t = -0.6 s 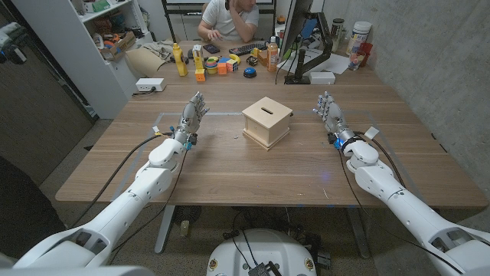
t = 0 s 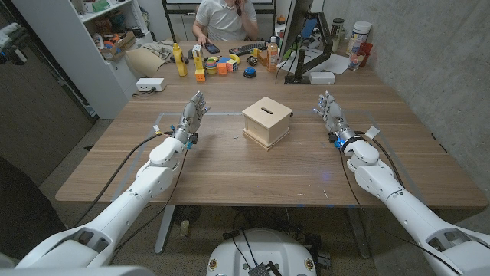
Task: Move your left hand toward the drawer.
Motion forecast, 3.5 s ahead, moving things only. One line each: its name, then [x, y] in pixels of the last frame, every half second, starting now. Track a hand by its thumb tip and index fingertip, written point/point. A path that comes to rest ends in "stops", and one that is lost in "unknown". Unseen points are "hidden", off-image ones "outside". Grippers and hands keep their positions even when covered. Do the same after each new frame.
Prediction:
left robot hand: [210, 108]/[200, 91] [214, 84]/[206, 71] [217, 61]/[211, 50] [238, 56]/[237, 36] [253, 66]/[255, 46] [267, 76]/[273, 57] [273, 93]/[277, 77] [277, 107]/[281, 90]

